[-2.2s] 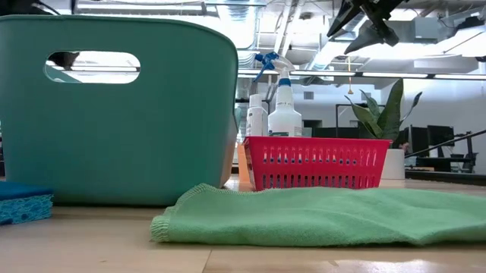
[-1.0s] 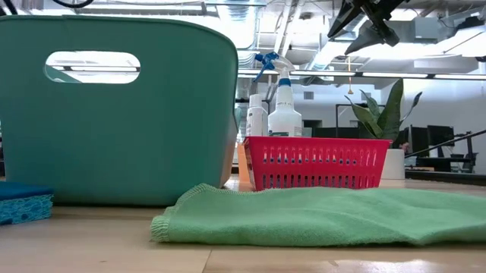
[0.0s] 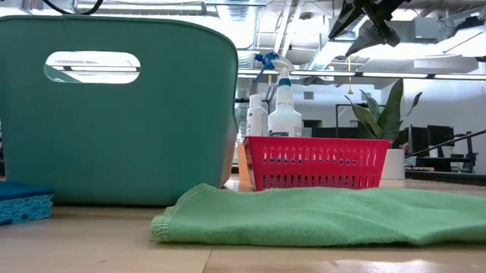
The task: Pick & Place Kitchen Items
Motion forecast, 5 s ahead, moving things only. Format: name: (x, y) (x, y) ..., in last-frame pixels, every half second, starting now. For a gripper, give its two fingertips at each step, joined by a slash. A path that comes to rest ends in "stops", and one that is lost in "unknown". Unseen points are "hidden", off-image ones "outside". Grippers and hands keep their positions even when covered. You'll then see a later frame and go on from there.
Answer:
blue sponge: hidden hidden hidden hidden hidden hidden hidden hidden (101, 3) (148, 10) (196, 17)
robot's left gripper: outside outside outside outside outside outside outside outside outside (179, 4)/(179, 4) (191, 16)/(191, 16)
robot's right gripper: (329, 41)/(343, 57) (329, 41)/(343, 57) (329, 41)/(343, 57) (329, 41)/(343, 57) (329, 42)/(344, 57) (329, 41)/(343, 57) (329, 41)/(343, 57) (329, 41)/(343, 57) (329, 40)/(343, 57) (318, 31)/(331, 49) outside/(273, 20)

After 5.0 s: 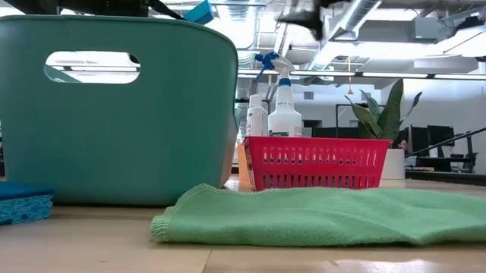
blue sponge: (196, 17) (194, 21) (194, 21) (197, 19) (200, 17) (203, 14) (213, 24) (212, 27) (217, 33) (245, 38) (284, 48)
robot's left gripper: (191, 16)/(191, 16) (188, 20)/(188, 20) (188, 22)/(188, 22) (187, 23)/(187, 23) (190, 18)/(190, 18) (198, 13)/(198, 13) (208, 22)/(208, 22) (206, 23)/(206, 23) (207, 23)/(208, 22) (188, 38)/(193, 24) (175, 25)/(179, 10)
robot's right gripper: outside/(273, 20) outside outside outside outside/(222, 25) (216, 0)/(224, 30) (219, 13)/(229, 40) (222, 21)/(232, 45) (226, 31)/(227, 32) (245, 40)/(245, 40) (305, 45)/(305, 45)

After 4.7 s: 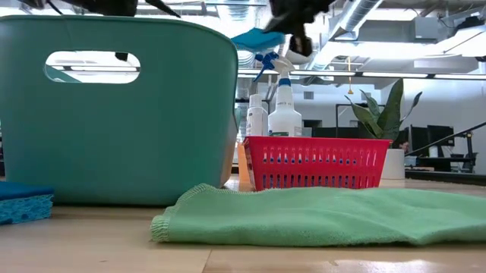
blue sponge: (257, 40) (303, 53) (312, 70) (312, 87) (319, 104) (314, 114) (314, 121) (313, 121) (313, 125) (314, 128) (314, 129)
robot's right gripper: (267, 37)/(267, 37) (315, 49)/(315, 49) (326, 77)/(326, 77) (315, 80)/(315, 80) (325, 100)/(325, 100) (317, 109)/(317, 109) (313, 110)/(313, 110) (312, 113)/(312, 113) (311, 114)/(311, 114) (313, 117)/(313, 117) (315, 116)/(312, 120)

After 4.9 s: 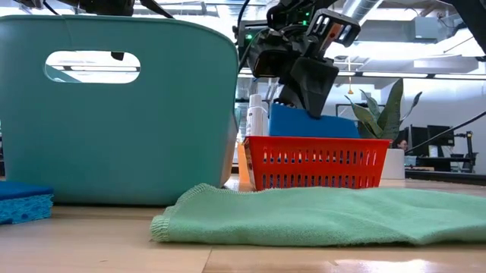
blue sponge: (314, 128) (313, 131) (313, 134) (312, 165) stops
robot's left gripper: (175, 28)/(180, 14) (175, 28)/(180, 14) (175, 28)/(180, 14) (175, 28)/(180, 14) (175, 28)/(180, 14) (175, 28)/(180, 14) (174, 29)/(179, 16) (180, 21)/(184, 6) (182, 2)/outside outside outside
robot's right gripper: (314, 117)/(312, 119) (316, 114)/(311, 122) (315, 112)/(307, 125) (318, 109)/(305, 132) (316, 110)/(306, 133) (312, 101)/(307, 123) (302, 53)/(307, 76) (352, 41)/(357, 65) (368, 42)/(373, 66) (382, 30)/(383, 59) outside/(471, 64)

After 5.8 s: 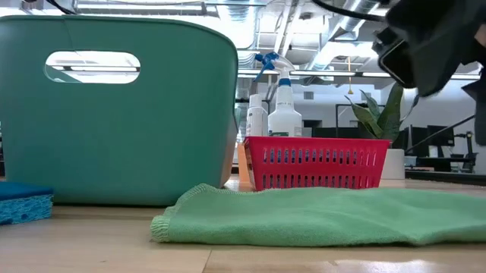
green cloth: (325, 217) (325, 217) (325, 217) (359, 221) (402, 225) (413, 145) (329, 40) (256, 10) (236, 2) hidden hidden
robot's right gripper: (427, 89)/outside (418, 131)/(484, 145) (391, 175)/(442, 182) (437, 214)/(484, 214) outside (470, 40)/(470, 40) outside outside outside outside outside

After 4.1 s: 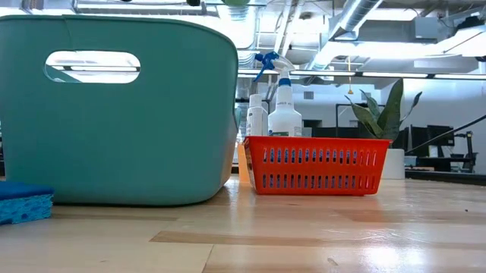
green cloth: (234, 1) hidden hidden hidden hidden hidden (154, 5) (140, 40) (128, 81) hidden hidden
robot's left gripper: outside outside outside outside outside outside outside (192, 0)/(192, 0) (178, 67)/(178, 67) (181, 97)/(181, 96) (181, 99)/(181, 99)

